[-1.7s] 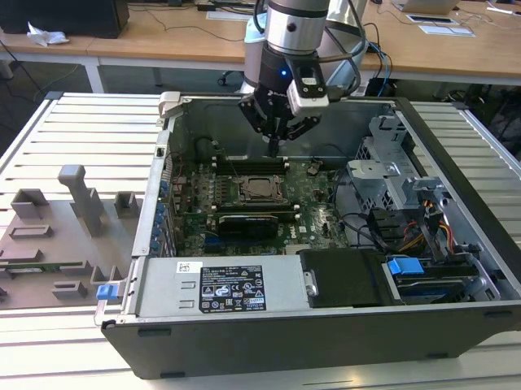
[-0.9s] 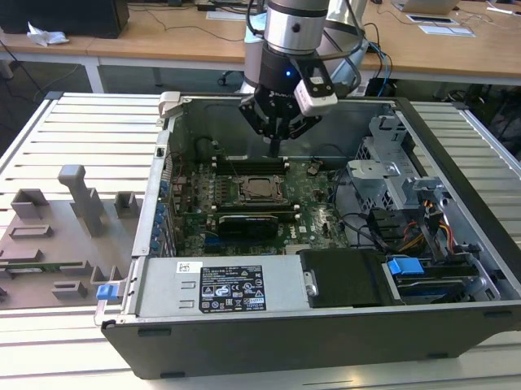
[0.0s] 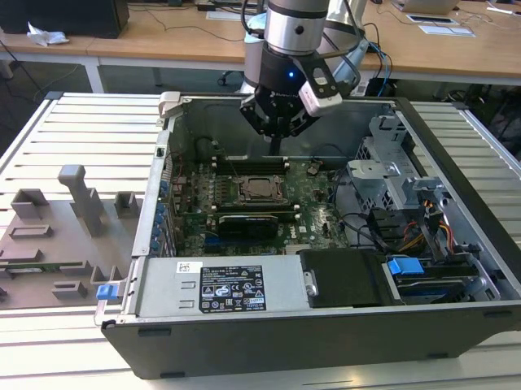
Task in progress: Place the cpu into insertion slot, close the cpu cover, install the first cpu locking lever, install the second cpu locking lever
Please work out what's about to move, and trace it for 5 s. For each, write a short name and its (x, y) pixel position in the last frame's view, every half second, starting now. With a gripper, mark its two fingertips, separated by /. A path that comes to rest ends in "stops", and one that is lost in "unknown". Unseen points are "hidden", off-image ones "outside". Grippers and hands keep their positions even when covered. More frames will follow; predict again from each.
gripper: (273, 153)/(273, 153) (273, 150)/(273, 150) (273, 148)/(272, 148) (270, 148)/(270, 148) (265, 148)/(265, 148) (257, 148)/(256, 148) (246, 148)/(245, 148) (237, 149)/(237, 149) (225, 148)/(225, 148) (222, 149)/(221, 149) (219, 151)/(219, 151)

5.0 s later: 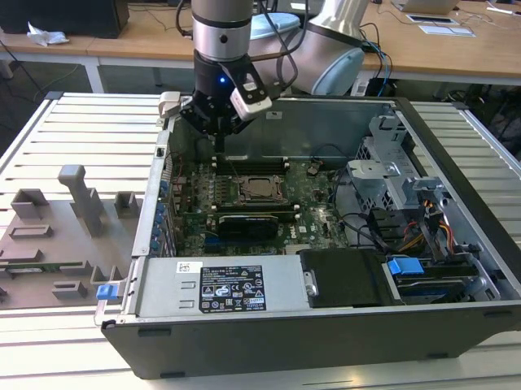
first metal CPU locking lever: (233, 167) (233, 167) (233, 167) (233, 167) (233, 167) (234, 167) (240, 167) (246, 168) (251, 169) stops
gripper: (219, 151)/(219, 151) (219, 151)/(218, 151) (218, 152)/(218, 152) (218, 154)/(218, 154) (219, 156)/(218, 156) (219, 157)/(219, 157) (229, 157)/(229, 157) (236, 157)/(236, 157) (237, 158)/(237, 158) (238, 161)/(238, 161) (241, 165)/(241, 165)

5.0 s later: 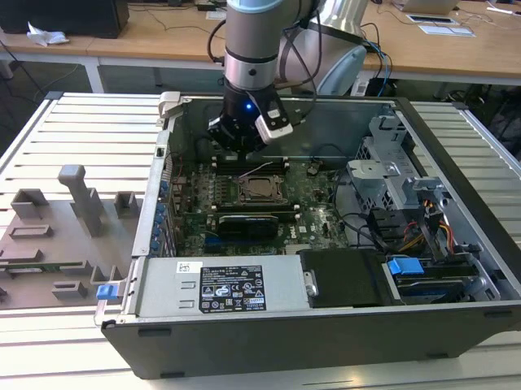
gripper: (241, 165)/(241, 165) (245, 168)/(244, 168) (248, 168)/(247, 168) (251, 168)/(250, 168) (256, 169)/(255, 169) (259, 170)/(259, 170) (262, 171)/(262, 171) stops

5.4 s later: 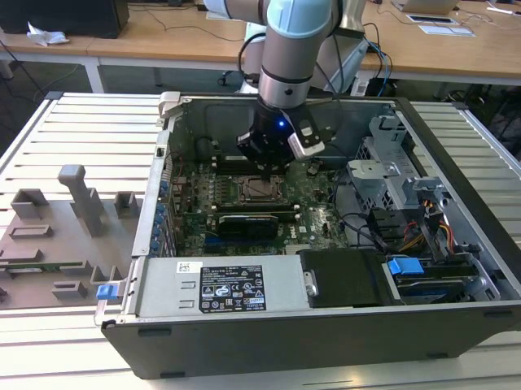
gripper: (266, 178)/(266, 178) (267, 186)/(267, 186) (267, 188)/(267, 188) (268, 184)/(267, 184) (269, 176)/(268, 176) (270, 166)/(269, 166) (270, 160)/(270, 160) (270, 160)/(270, 160) (270, 160)/(270, 160) (272, 167)/(271, 167) (272, 172)/(272, 172)

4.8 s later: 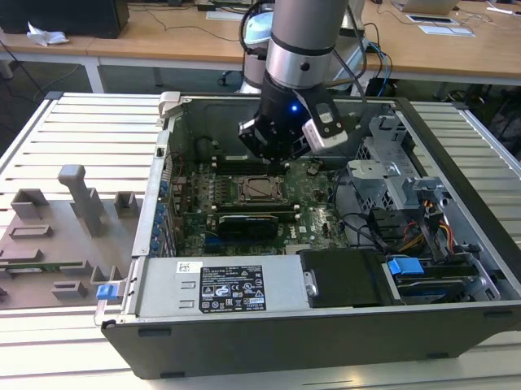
gripper: (272, 173)/(272, 173) (273, 174)/(272, 174) (272, 180)/(272, 180) (271, 185)/(271, 185) (268, 189)/(268, 189) (264, 190)/(263, 190) (258, 193)/(258, 193) (255, 197)/(255, 197) (251, 199)/(251, 199) (247, 201)/(246, 201) (241, 202)/(241, 202)

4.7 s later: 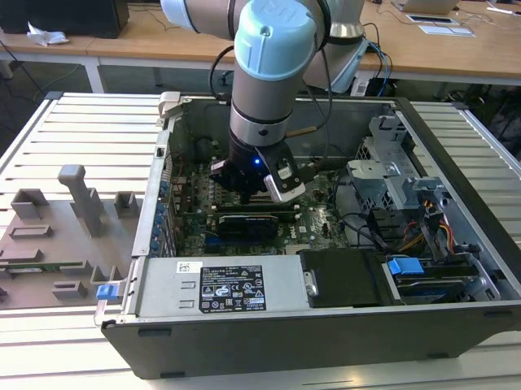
gripper: (245, 201)/(245, 201) (240, 202)/(239, 202) (238, 203)/(238, 203) (237, 203)/(237, 203) (236, 201)/(236, 201) (236, 201)/(236, 201) (236, 200)/(236, 200) (236, 197)/(236, 197) (236, 187)/(236, 187) stops

